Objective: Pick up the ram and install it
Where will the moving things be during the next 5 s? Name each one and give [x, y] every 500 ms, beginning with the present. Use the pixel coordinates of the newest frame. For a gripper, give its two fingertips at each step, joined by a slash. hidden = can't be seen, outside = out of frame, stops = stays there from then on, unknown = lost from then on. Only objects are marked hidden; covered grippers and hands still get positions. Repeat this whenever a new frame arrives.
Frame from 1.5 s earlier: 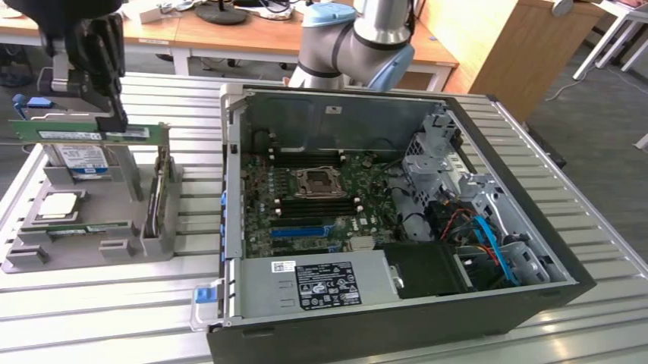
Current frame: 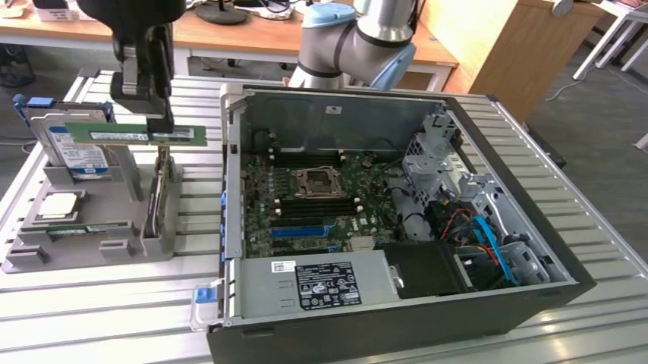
green RAM stick: [138, 134] [153, 135] [169, 135] [184, 135] [200, 136] [216, 136] [232, 136] [248, 137] [263, 138] [278, 139] [294, 139]
black robot gripper: [160, 133]/[162, 129] [176, 134]/[178, 130] [192, 134]/[194, 130] [208, 134]/[209, 130] [223, 135]/[224, 131] [238, 135]/[239, 131] [255, 135]/[256, 131] [272, 136]/[272, 132] [287, 137]/[288, 133] [302, 138]/[303, 134] [318, 138]/[318, 134]

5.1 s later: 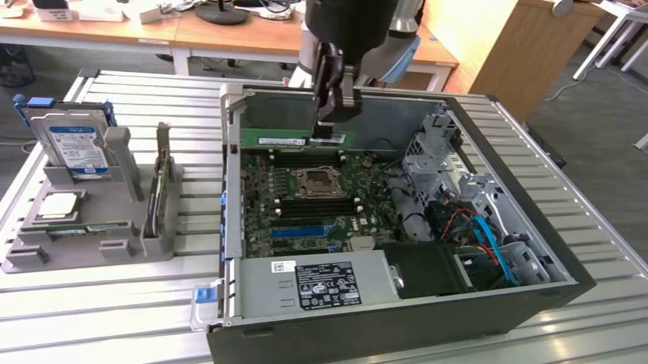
green RAM stick: [297, 140] [308, 140] [319, 140] [328, 141] [333, 141] [339, 141] [344, 141] [346, 139] [345, 135] [344, 132] [343, 128]
black robot gripper: [321, 139]/[321, 134] [333, 139]/[333, 135] [344, 139]/[344, 135] [353, 140]/[353, 136] [359, 140]/[358, 136] [364, 140]/[364, 136] [369, 140]/[369, 136] [371, 139]/[370, 134] [369, 135]/[368, 131] [368, 132]/[367, 128] [366, 128]/[365, 124]

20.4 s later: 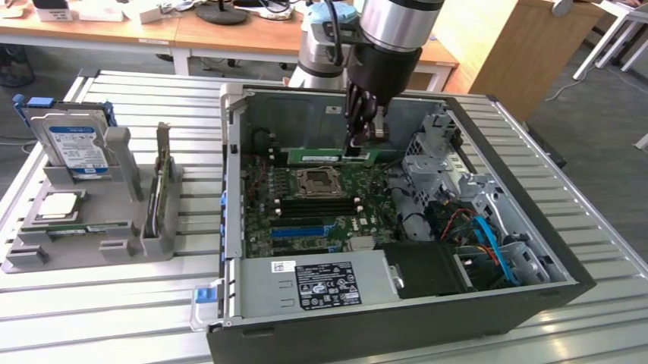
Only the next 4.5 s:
green RAM stick: [332, 157] [331, 159] [331, 162] [330, 165] [329, 168] [329, 171] [328, 173] [327, 176] [327, 179] [326, 182]
black robot gripper: [351, 156]/[350, 152] [351, 159]/[350, 155] [350, 162]/[349, 158] [349, 165]/[348, 161] [348, 168]/[348, 164] [347, 171]/[347, 167] [346, 173]/[346, 169] [345, 176]/[345, 172] stops

